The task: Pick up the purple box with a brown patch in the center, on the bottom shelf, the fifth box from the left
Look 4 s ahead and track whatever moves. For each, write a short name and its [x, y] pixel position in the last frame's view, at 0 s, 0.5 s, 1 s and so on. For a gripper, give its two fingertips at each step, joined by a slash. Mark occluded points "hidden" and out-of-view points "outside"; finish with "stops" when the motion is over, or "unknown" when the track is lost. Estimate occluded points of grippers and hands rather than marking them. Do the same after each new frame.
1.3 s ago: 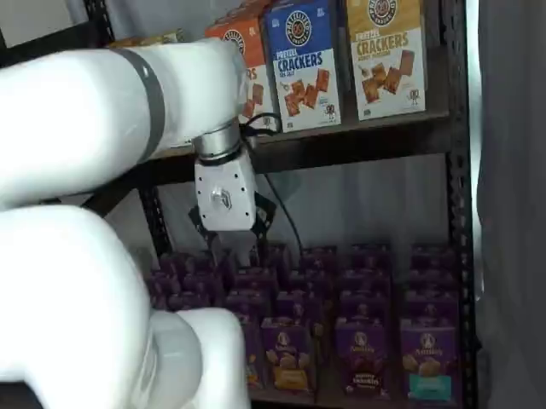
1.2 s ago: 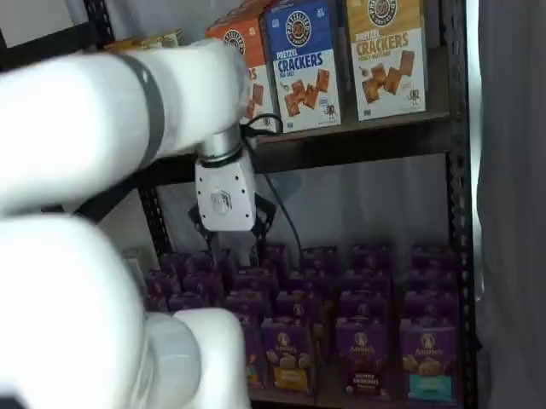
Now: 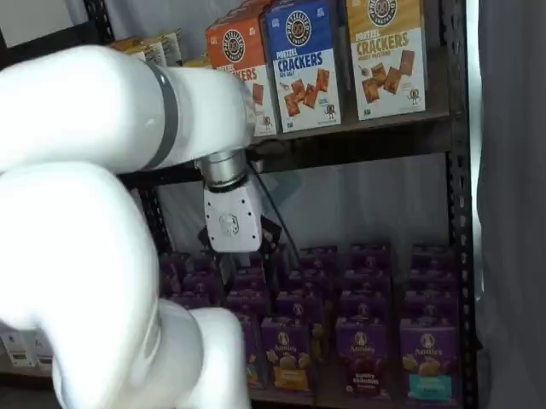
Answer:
gripper: [227, 276]/[268, 276] [231, 289]/[270, 289] [235, 301]/[273, 301] [242, 318]/[279, 318] [248, 328]/[285, 328] [268, 325]/[303, 324] [291, 324]/[325, 323] [300, 322]/[333, 321] [307, 319]/[340, 319]

